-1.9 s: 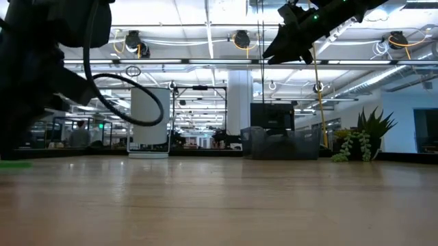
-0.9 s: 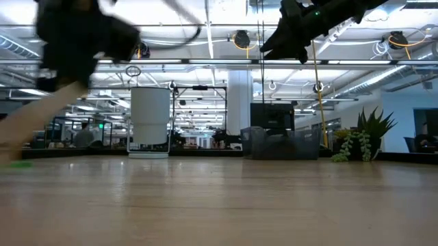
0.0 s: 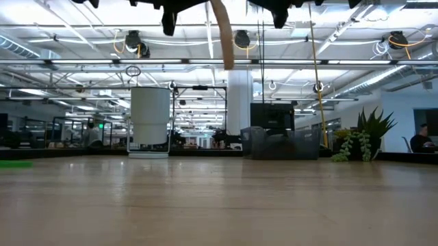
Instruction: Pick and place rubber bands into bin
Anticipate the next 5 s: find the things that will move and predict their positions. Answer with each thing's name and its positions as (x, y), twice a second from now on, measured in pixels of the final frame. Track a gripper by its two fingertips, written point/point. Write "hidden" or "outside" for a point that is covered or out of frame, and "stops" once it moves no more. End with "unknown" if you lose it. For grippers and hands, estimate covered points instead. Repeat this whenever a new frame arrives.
tan rubber band: (224, 30) (229, 38) (224, 37) (231, 36) (239, 36) (253, 17) (275, 3) (271, 51) (281, 113) (283, 122) (283, 125)
robot's left gripper: outside outside outside outside outside (206, 31)/(205, 10) (155, 93)/(158, 77) (150, 99)/(151, 88) (151, 99)/(152, 88) stops
robot's right gripper: outside outside/(223, 4) (212, 13)/(212, 25) (212, 19)/(212, 20) (212, 19)/(212, 19) outside outside (260, 39)/(260, 39) (266, 105)/(266, 105) (270, 123)/(270, 123) (278, 123)/(278, 123)

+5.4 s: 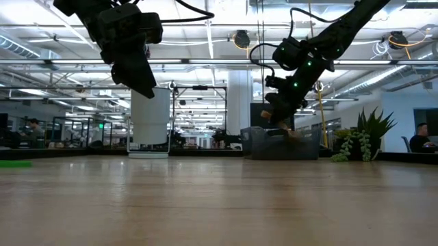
green rubber band: (14, 164) (14, 164) (14, 164) (14, 164) (14, 164) (14, 164) (14, 164) (20, 151) (31, 130) (193, 11) (217, 2)
robot's left gripper: (154, 97)/(155, 86) (159, 93)/(162, 80) (160, 89)/(163, 74) (58, 118)/(56, 108) (14, 129)/(17, 129) outside outside outside (12, 147)/(12, 147) (192, 7)/(192, 6) outside
robot's right gripper: (271, 125)/(272, 125) (270, 124)/(275, 123) (259, 82)/(264, 86) (257, 57)/(260, 63) (258, 57)/(260, 64) (257, 57)/(260, 64) (257, 57)/(260, 64) (257, 57)/(260, 64) (257, 57)/(260, 64) (257, 56)/(260, 63) (244, 20)/(244, 30)

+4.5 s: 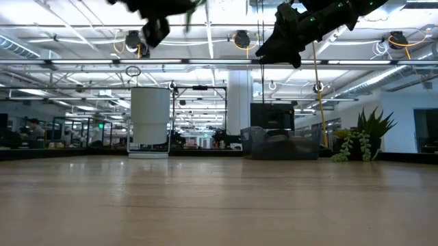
green rubber band: (193, 11) (217, 2) (216, 2) (216, 2) (217, 3) (218, 6) (225, 18) (246, 9) (273, 87) (283, 137) (283, 138)
robot's left gripper: (192, 7)/(192, 6) outside outside outside outside (216, 0)/outside (205, 3)/outside (165, 43)/(169, 27) (164, 48)/(169, 35) stops
robot's right gripper: (257, 56)/(260, 63) (244, 20)/(244, 30) (222, 1)/(221, 14) outside/(216, 8) (216, 2)/(216, 2) (217, 3)/(217, 3) (220, 8)/(220, 8) (244, 1)/(244, 1) (267, 79)/(267, 79) (278, 127)/(278, 127) (278, 133)/(278, 133)

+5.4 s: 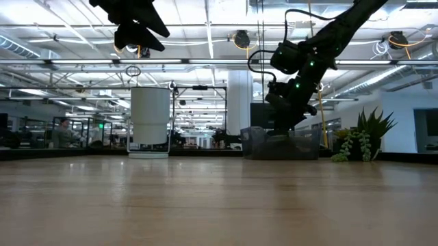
robot's left gripper: (165, 50)/(169, 36) (168, 36)/(171, 22) (142, 28)/(143, 14) (117, 32)/(115, 16) (104, 36)/(99, 19) (106, 49)/(104, 33) (113, 72)/(111, 60) stops
robot's right gripper: (275, 133)/(281, 133) (271, 65)/(275, 71) (306, 23)/(306, 34) (333, 28)/(330, 39) (343, 26)/(339, 37) (337, 34)/(333, 45) (335, 42)/(330, 54) (332, 67)/(328, 77) (332, 72)/(329, 81) stops

